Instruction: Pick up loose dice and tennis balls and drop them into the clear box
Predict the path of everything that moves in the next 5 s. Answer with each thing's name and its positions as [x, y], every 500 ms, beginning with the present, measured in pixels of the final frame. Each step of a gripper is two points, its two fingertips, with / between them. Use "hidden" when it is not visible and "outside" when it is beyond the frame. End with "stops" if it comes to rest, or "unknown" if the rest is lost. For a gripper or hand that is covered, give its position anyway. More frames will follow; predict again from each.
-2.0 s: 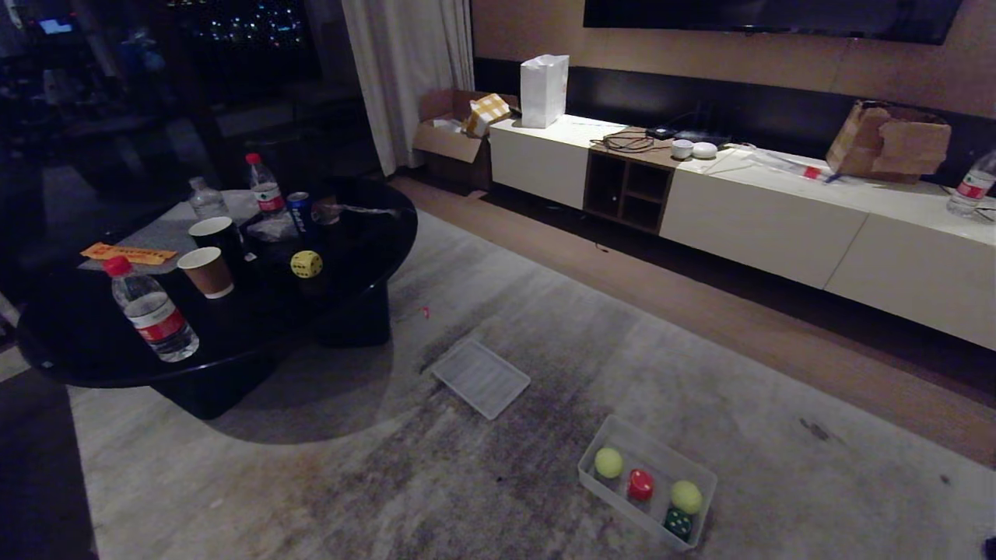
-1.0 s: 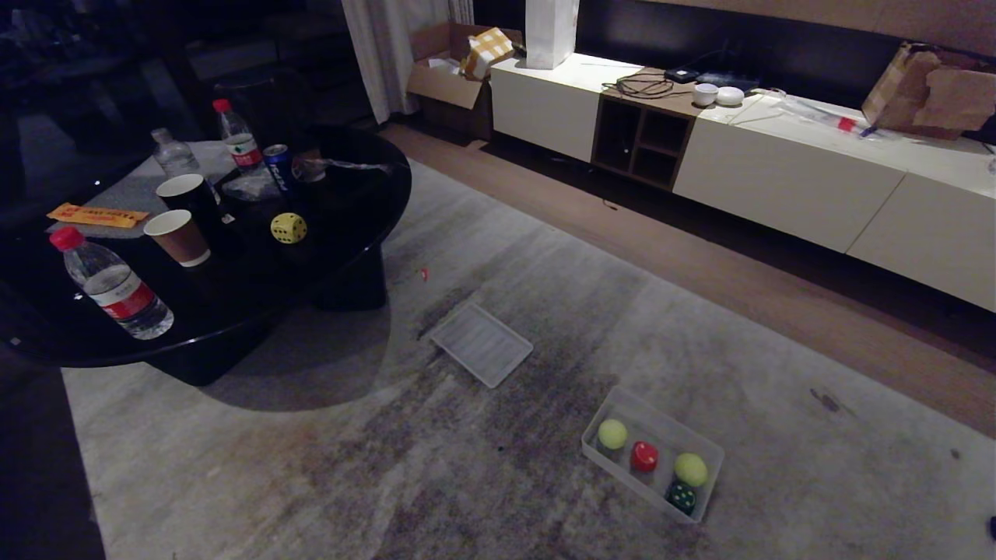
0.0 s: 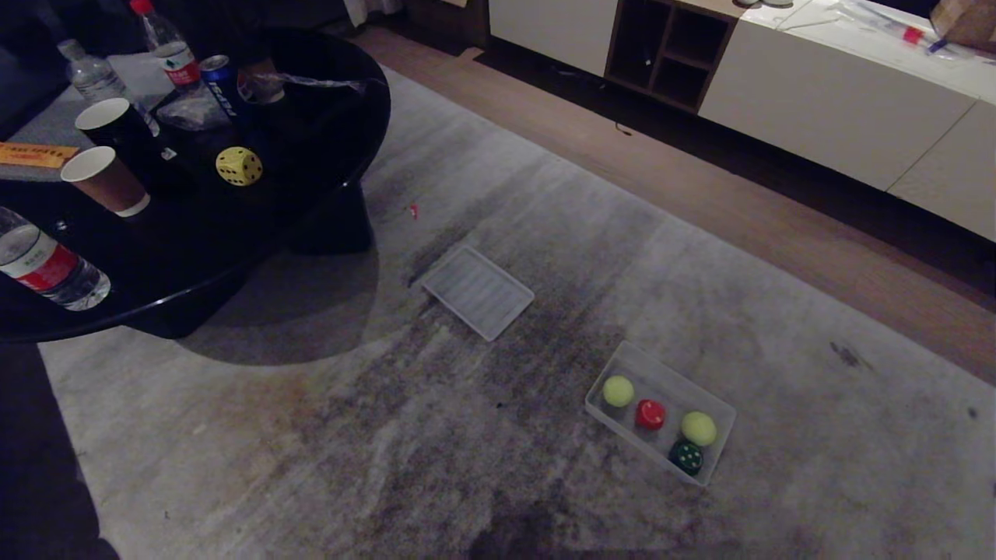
beige wooden die: hidden hidden hidden hidden hidden hidden hidden hidden hidden [915, 416] [802, 318]
yellow die: [238, 166] [202, 130] [154, 88] [97, 44] hidden hidden hidden hidden hidden hidden hidden
robot's right gripper: outside outside outside outside outside outside outside outside outside [876, 399]/[919, 415] [774, 289]/[804, 305]

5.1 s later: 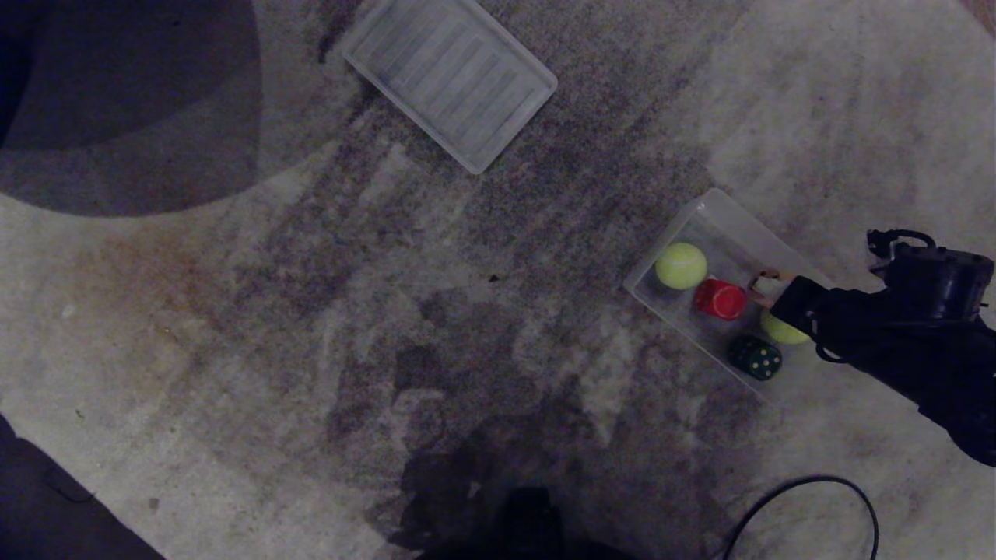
beige wooden die: [772, 292] [749, 272] [744, 268] [744, 268] [744, 268] [744, 268] [744, 268] [744, 268] [742, 269] [725, 283] [708, 301]
robot's right gripper: [763, 285]/[791, 301] [743, 271]/[784, 292] [780, 300]/[824, 320] [896, 425]/[898, 426] outside outside outside stops

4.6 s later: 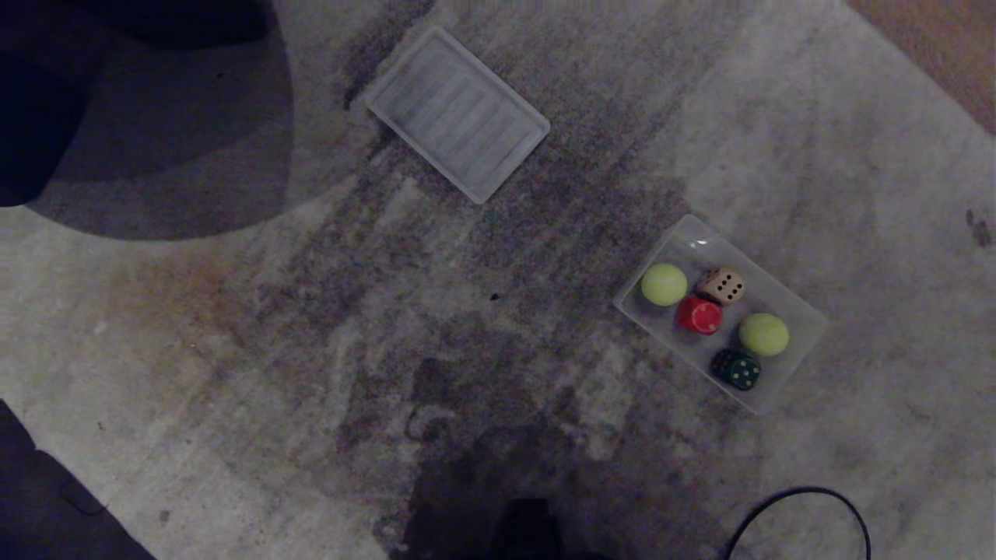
beige wooden die: [721, 286] [705, 305] [690, 323] [679, 342] [670, 362] [663, 382] [658, 403] [655, 424] [652, 446] [651, 468] [671, 482]
yellow die: hidden hidden [73, 26] [122, 63] [179, 108] [221, 148] [252, 182] [277, 213] [296, 241] [312, 267] [344, 265]

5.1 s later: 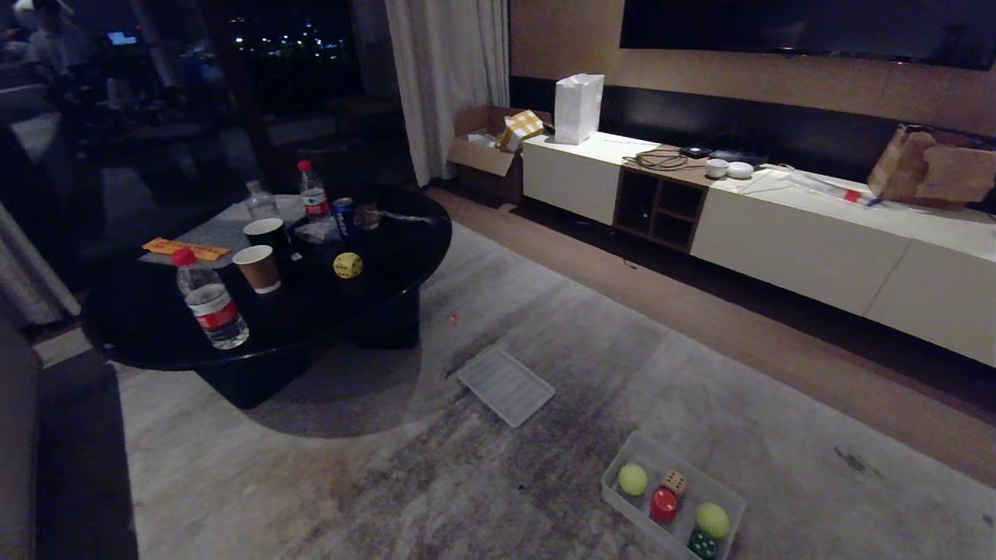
beige wooden die: [674, 484] [770, 538] hidden hidden hidden hidden hidden hidden hidden hidden hidden
yellow die: [349, 264] [462, 247] [543, 245] [578, 256] [584, 274] [590, 293] [601, 324] [614, 357] [628, 400] [647, 453] [655, 462]

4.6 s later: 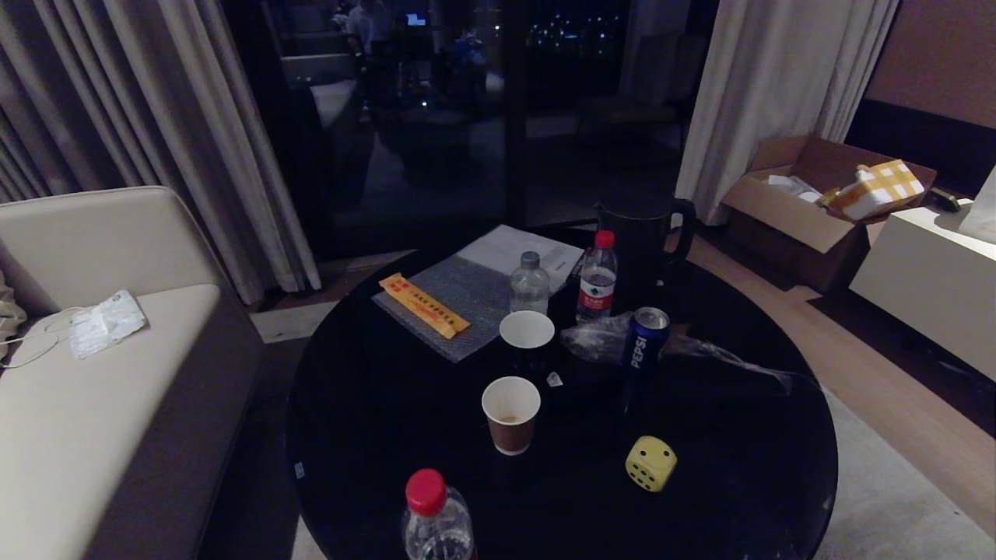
robot's right gripper: outside outside outside outside outside [875, 436]/[876, 436] [726, 423]/[730, 422] [675, 440]/[710, 421] [665, 465]/[705, 425] [656, 492]/[687, 437] [643, 473]/[674, 421]

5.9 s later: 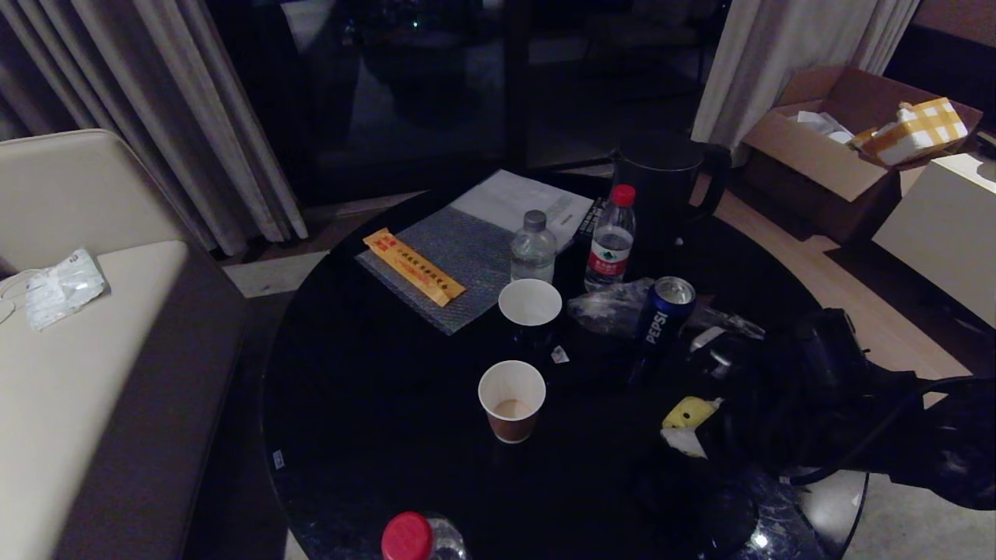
yellow die: [693, 426] [808, 413] [984, 541] hidden hidden hidden hidden hidden hidden hidden hidden
robot's right gripper: [671, 431]/[696, 408] [756, 388]/[798, 383] [944, 511]/outside outside outside outside stops

